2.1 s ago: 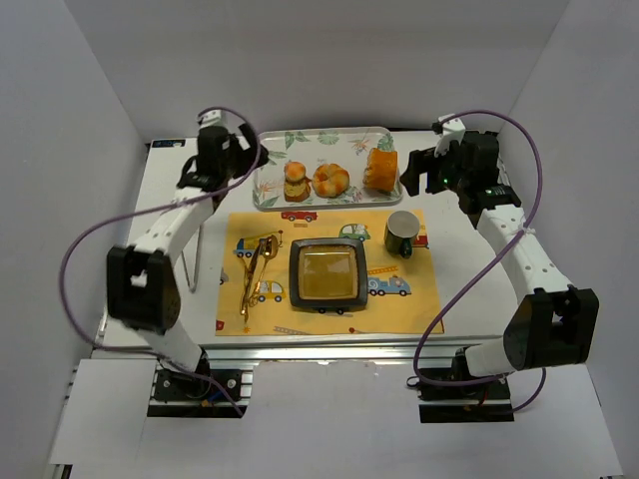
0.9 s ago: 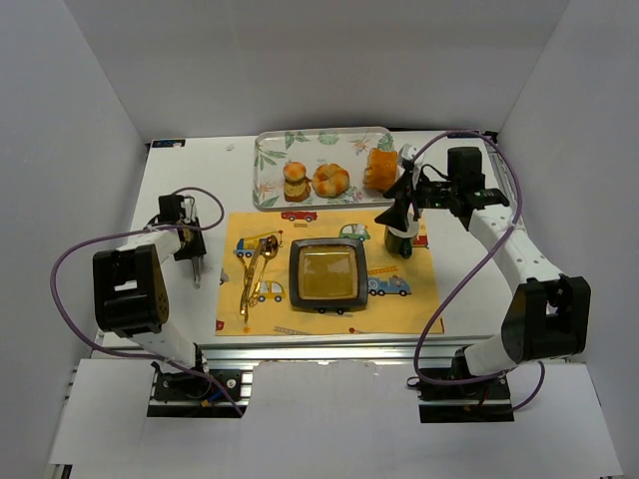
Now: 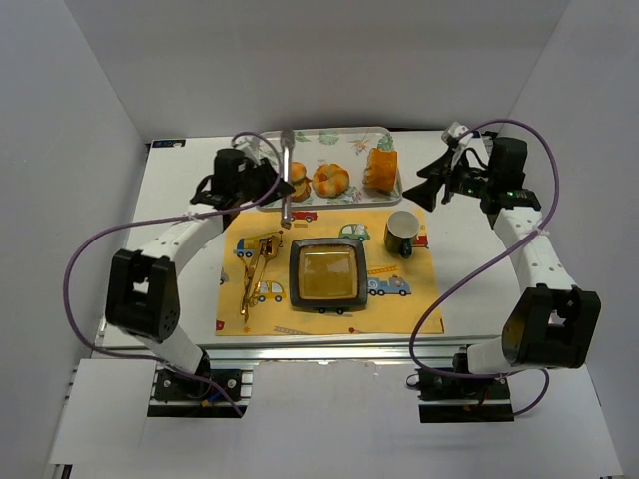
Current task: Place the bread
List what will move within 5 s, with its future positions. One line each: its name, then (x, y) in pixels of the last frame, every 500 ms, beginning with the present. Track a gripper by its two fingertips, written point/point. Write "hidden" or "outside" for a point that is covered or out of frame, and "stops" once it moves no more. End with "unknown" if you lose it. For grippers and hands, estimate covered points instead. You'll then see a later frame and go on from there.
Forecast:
metal tongs: (287, 178) (327, 173) (337, 171) (341, 175) (343, 177) (348, 178) (349, 178) (341, 170) (318, 193) (312, 253) (319, 271)
large orange bread loaf: (380, 170) (380, 170) (380, 170) (380, 170) (381, 170) (382, 170) (384, 167) (379, 156) (354, 181) (338, 251) (343, 261)
robot's left gripper: (287, 191)/(292, 188) (322, 182)/(329, 178) (330, 188)/(338, 183) (334, 186)/(343, 180) (334, 190)/(343, 185) (341, 191)/(347, 186) (345, 189)/(348, 187) (346, 179)/(349, 176) (298, 194)/(303, 193) (305, 274)/(312, 276) (311, 279)/(320, 283)
robot's right gripper: (402, 192)/(416, 173) (416, 183)/(431, 166) (416, 183)/(430, 166) (416, 183)/(429, 166) (416, 183)/(431, 165) stops

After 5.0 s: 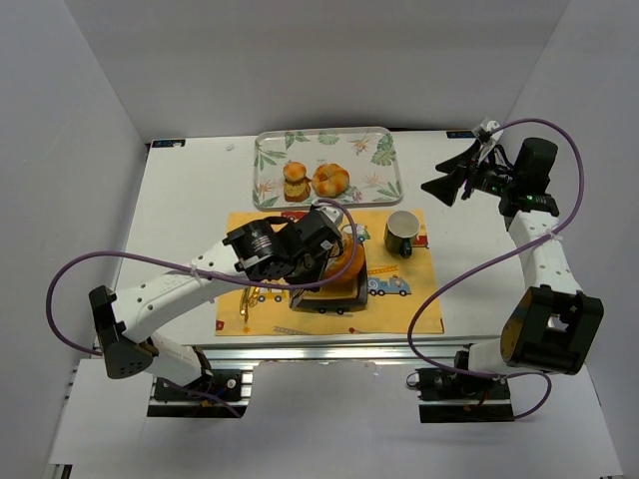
metal tongs: (318, 270) (323, 271) (319, 262) (283, 207) (270, 183) (271, 177) (275, 178) (276, 180) (276, 182) (275, 177) (266, 197)
robot's left gripper: (311, 280)/(319, 283) (317, 280)/(329, 285) (322, 278)/(329, 280) (272, 207)/(279, 205) (260, 192)/(270, 185) (267, 189)/(276, 181) (269, 189)/(279, 180) (270, 192)/(279, 184) (274, 191)/(278, 187) (275, 180)/(279, 177) (264, 214)/(268, 211)

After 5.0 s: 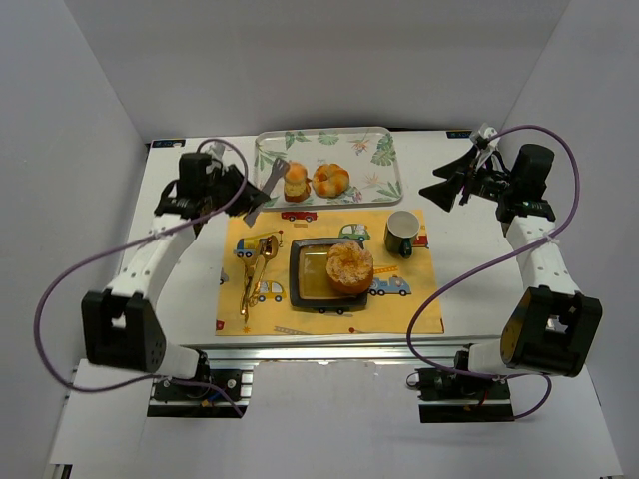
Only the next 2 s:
metal tongs: (266, 193) (275, 240) (278, 259) (269, 236) (216, 233)
small round bun: (295, 173) (307, 228) (313, 255) stops
robot's left gripper: (265, 201)/(269, 198) (270, 265)/(274, 262) (274, 273)/(282, 269) (272, 254)/(278, 252) (201, 233)/(204, 232)
robot's right gripper: (419, 190)/(432, 172) (416, 193)/(428, 175) (415, 194)/(427, 176) (413, 195)/(425, 177) (397, 205)/(408, 185)

